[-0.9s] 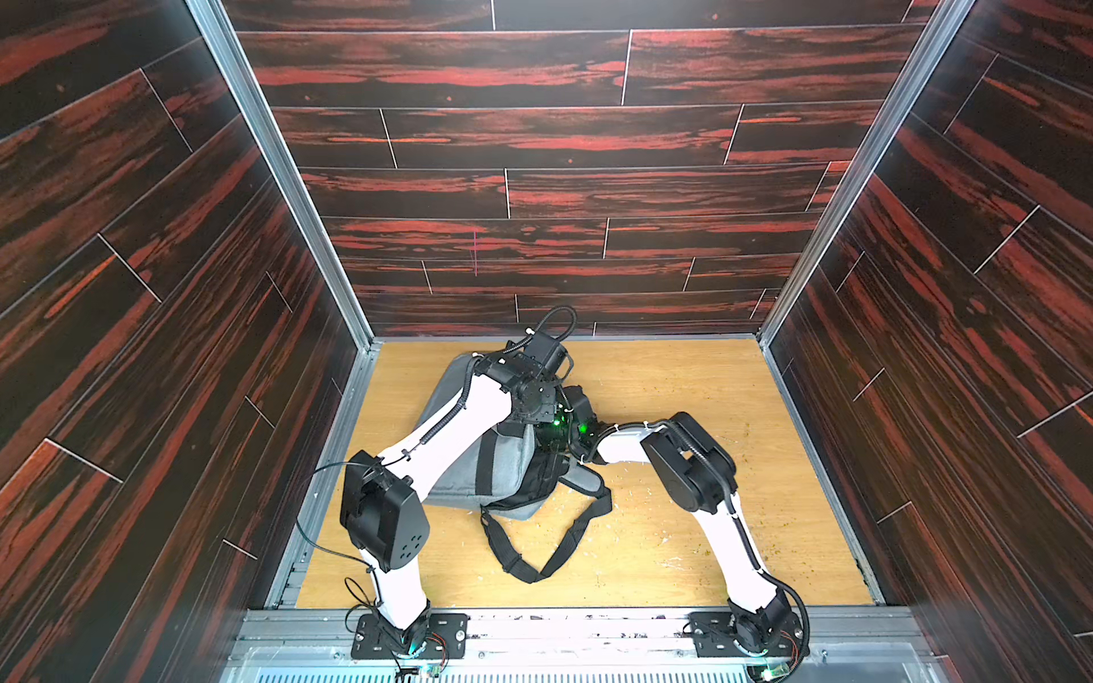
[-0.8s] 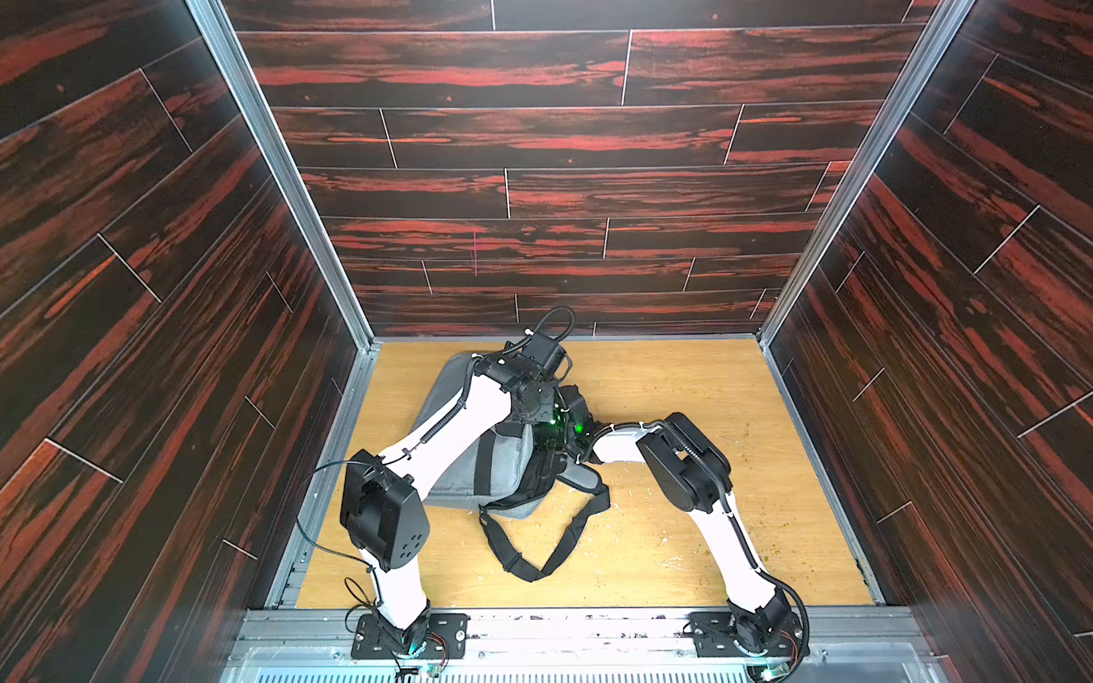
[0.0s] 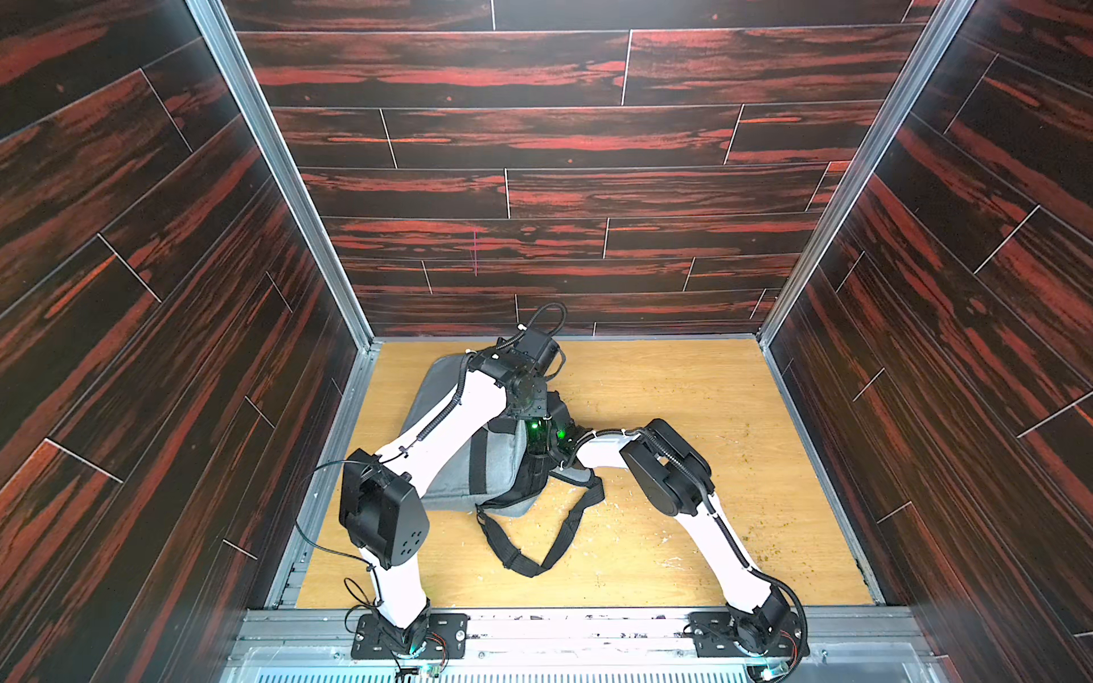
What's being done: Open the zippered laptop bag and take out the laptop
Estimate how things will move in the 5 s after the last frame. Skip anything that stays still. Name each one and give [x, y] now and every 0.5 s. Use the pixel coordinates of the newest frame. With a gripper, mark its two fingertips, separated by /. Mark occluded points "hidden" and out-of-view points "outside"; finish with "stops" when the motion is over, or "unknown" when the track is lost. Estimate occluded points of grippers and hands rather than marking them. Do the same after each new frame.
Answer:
silver laptop: hidden hidden hidden hidden hidden [537, 436] [569, 437] [596, 430] [608, 440] stops
robot's left gripper: [525, 410]/[526, 410] [522, 410]/[523, 410] [519, 407]/[520, 407] [519, 405]/[520, 405] [525, 418]/[526, 418] [514, 414]/[515, 414] [504, 413]/[505, 413] [487, 408]/[488, 408] [493, 408]/[494, 408] [505, 411]/[511, 409] [510, 416]/[529, 410]
robot's right gripper: [478, 420]/[484, 429] [481, 425]/[483, 427] [498, 431]/[500, 432] [517, 431]/[518, 433] [533, 425]/[535, 426] [564, 424]/[566, 426] [597, 424]/[598, 425] [628, 416]/[629, 418] [635, 429]/[636, 431] stops

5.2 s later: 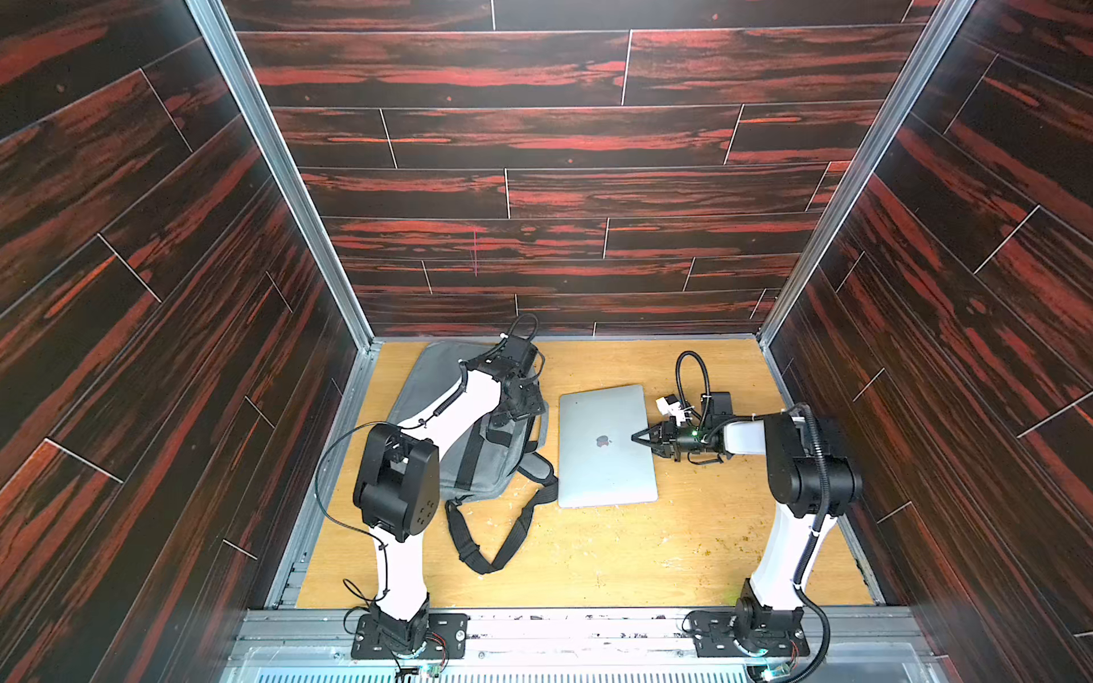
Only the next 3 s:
robot's left gripper: [509, 419]/[537, 410] [513, 417]/[547, 409] [509, 419]/[544, 413] [483, 411]/[524, 411] [404, 417]/[448, 413] [394, 425]/[437, 414] [390, 443]/[431, 430]
robot's right gripper: [631, 437]/[632, 439] [631, 442]/[634, 447] [631, 440]/[638, 447] [650, 430]/[662, 437] [678, 390]/[705, 392] [702, 424]/[741, 428] [708, 416]/[748, 420]

